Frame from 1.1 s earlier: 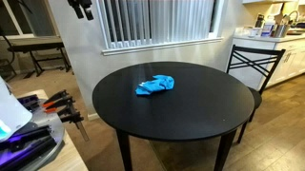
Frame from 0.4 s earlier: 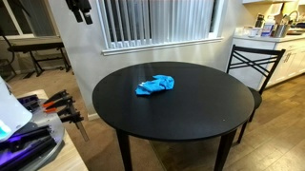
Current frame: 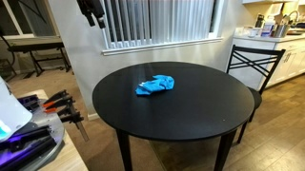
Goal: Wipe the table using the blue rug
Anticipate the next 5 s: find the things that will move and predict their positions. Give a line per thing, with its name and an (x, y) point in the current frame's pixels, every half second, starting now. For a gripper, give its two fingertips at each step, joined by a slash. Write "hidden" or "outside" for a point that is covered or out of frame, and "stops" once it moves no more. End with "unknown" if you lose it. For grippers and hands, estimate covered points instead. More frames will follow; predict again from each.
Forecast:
blue cloth: (156, 85) (156, 85) (156, 85) (156, 85) (156, 85) (156, 85) (156, 85) (157, 85) (152, 84) (145, 81) (138, 80)
gripper: (103, 28)/(94, 26) (128, 46)/(118, 44) (141, 63)/(132, 57) (147, 74)/(139, 67) (147, 73)/(139, 66) (157, 76)/(150, 70) (166, 82)/(160, 78) (168, 86)/(163, 83) (167, 86)/(165, 85) (153, 80)/(152, 79) (146, 78)/(145, 78)

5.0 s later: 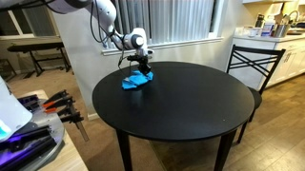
blue cloth: (138, 80) (148, 82) (152, 84) (155, 85) (159, 86) (138, 80) (129, 80) (147, 85) (162, 89) (165, 89) (165, 89)
gripper: (146, 78)/(145, 78) (157, 82)/(156, 82) (177, 93)/(176, 92) (184, 98)/(184, 97) (168, 87)/(167, 87) (146, 79)/(145, 79) (136, 78)/(135, 78) (156, 83)/(154, 82) (175, 90)/(174, 90) (175, 87)/(172, 85) (176, 81)/(172, 76)

